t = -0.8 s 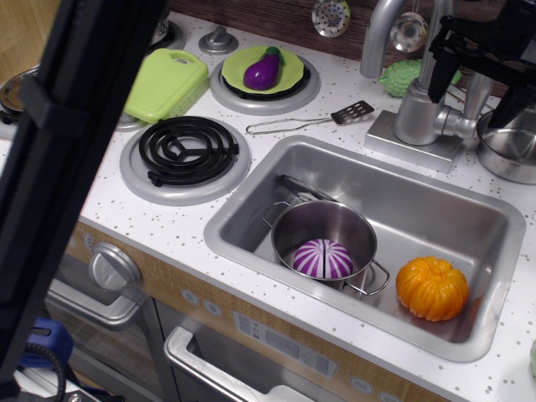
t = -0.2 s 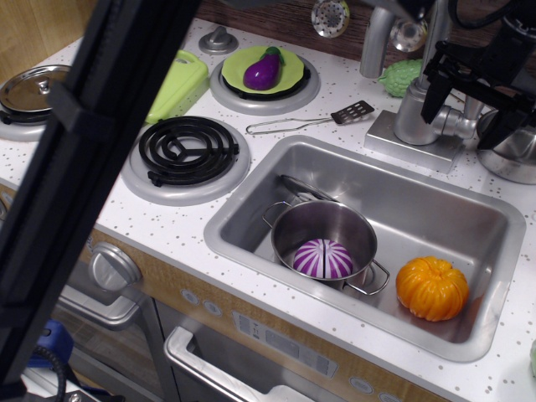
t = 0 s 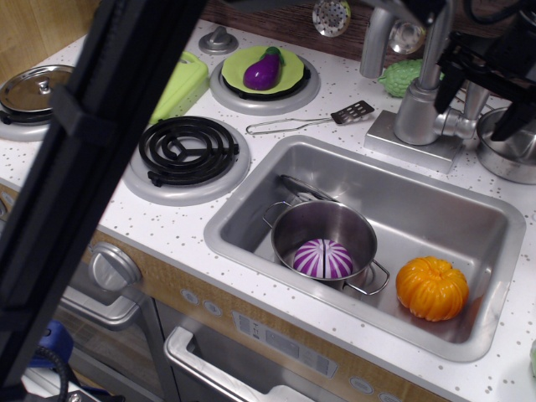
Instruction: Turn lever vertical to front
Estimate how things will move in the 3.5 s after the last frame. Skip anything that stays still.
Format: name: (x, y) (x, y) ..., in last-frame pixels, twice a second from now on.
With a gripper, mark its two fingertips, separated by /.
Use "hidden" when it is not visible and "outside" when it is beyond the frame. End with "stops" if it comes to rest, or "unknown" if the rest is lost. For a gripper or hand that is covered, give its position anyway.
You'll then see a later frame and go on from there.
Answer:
silver faucet lever: (476, 102) (476, 102) (476, 102) (476, 103) (473, 110) (466, 127) (463, 135) (462, 138)
black robot gripper: (440, 111)/(496, 140) (454, 90)/(510, 118) (461, 61)/(515, 86) (464, 76)/(504, 94) (461, 96)/(493, 109) (449, 126)/(480, 138) (445, 142)/(476, 152) (444, 148)/(475, 157)

